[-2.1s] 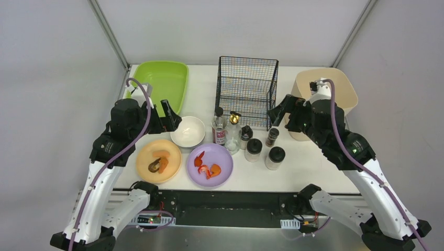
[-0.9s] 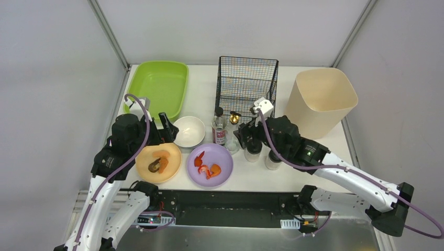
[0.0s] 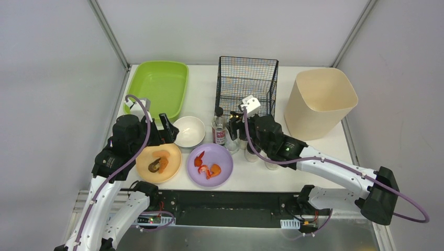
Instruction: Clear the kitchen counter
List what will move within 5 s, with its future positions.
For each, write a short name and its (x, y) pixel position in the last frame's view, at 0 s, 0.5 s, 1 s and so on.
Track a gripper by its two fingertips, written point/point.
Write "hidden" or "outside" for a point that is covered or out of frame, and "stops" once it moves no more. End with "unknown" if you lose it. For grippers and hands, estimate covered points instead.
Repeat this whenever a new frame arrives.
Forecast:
clear glass bottle with gold spout: (233, 135) (233, 135) (234, 134) (236, 133) (239, 108) (244, 76) (248, 47) (240, 51) (235, 56) (233, 69) (233, 73)
robot's right gripper: (225, 123)/(238, 115) (229, 122)/(235, 118) (230, 123)/(236, 119) (233, 120)/(239, 116) (241, 90)/(249, 87) (246, 54)/(255, 52) (250, 22)/(259, 22) (240, 29)/(248, 29) (235, 36)/(242, 36) (232, 49)/(239, 48) (231, 55)/(237, 54)

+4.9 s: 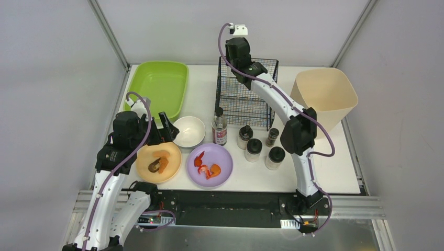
red-labelled bottle with black cap: (219, 128) (219, 128) (219, 128) (219, 128) (219, 128) (219, 128) (219, 128) (219, 128) (222, 129) (229, 104) (257, 75)
robot's right gripper: (231, 55)/(237, 54) (224, 60)/(241, 59) (235, 64)/(255, 63) (240, 90)/(260, 86) (224, 123)/(240, 114) (213, 120)/(228, 112) (212, 117)/(223, 111) (213, 116)/(220, 113) (213, 120)/(219, 116) (220, 92)/(228, 87) (253, 50)/(261, 49)

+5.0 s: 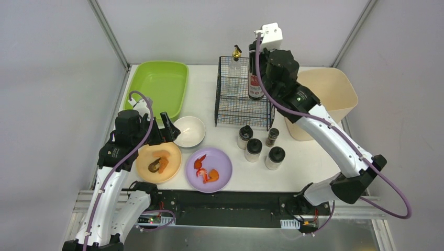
red-labelled bottle with black cap: (257, 76) (259, 59) (257, 57) (258, 71) (255, 78) stops
robot's right gripper: (252, 52)/(261, 50) (259, 31)/(267, 30) (260, 31)/(267, 31) (258, 52)/(265, 52) (257, 61)/(264, 62) (253, 53)/(271, 54) (255, 69)/(273, 69) (238, 105)/(256, 102) (238, 123)/(257, 122) (237, 129)/(255, 128) (238, 134)/(253, 133)

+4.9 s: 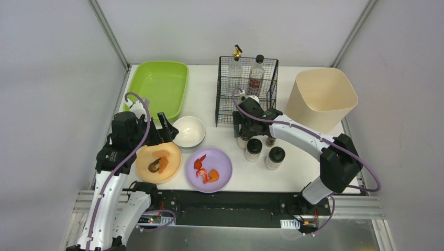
small jar with black spout lid: (245, 137) (245, 135) (245, 123) (241, 108) (237, 92) (233, 77) (231, 77) (230, 81) (227, 79) (228, 81) (227, 86)
robot's right gripper: (237, 134)/(254, 132) (240, 135)/(252, 133) (240, 123)/(253, 121) (238, 90)/(253, 89) (232, 78)/(246, 77) (227, 73)/(241, 73) (224, 70)/(238, 70) (227, 78)/(240, 78) (221, 75)/(234, 76) (222, 78)/(235, 78) (222, 86)/(235, 86)

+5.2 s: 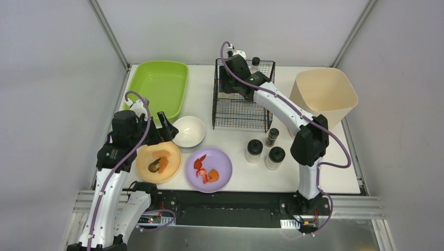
small jar with black spout lid: (227, 88) (226, 94) (227, 99) stops
shaker jar with flat black lid: (253, 150) (253, 150) (253, 150) (253, 150) (253, 150) (253, 150) (253, 150) (253, 150) (252, 145) (252, 121) (252, 88)
robot's right gripper: (222, 87)/(235, 87) (221, 95)/(233, 94) (221, 96)/(234, 96) (222, 95)/(238, 93) (240, 108)/(259, 107) (247, 132)/(267, 130) (244, 143)/(264, 141) (245, 149)/(264, 147) (247, 151)/(261, 149) (244, 120)/(260, 118) (248, 85)/(264, 87)

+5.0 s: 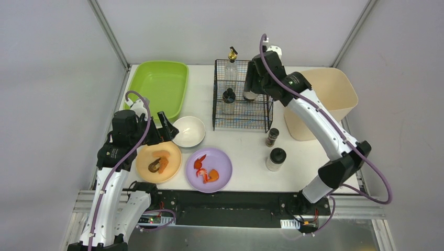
shaker jar with flat black lid: (253, 88) (250, 86) (246, 91) (246, 95) (246, 98) stops
robot's right gripper: (248, 85)/(264, 86) (243, 82)/(258, 84) (241, 90)/(254, 91) (240, 91)/(253, 92) (241, 92)/(255, 93) (241, 91)/(258, 93) (241, 92)/(260, 93) (258, 108)/(279, 110) (272, 141)/(294, 144) (269, 151)/(290, 154) (266, 153)/(286, 157)

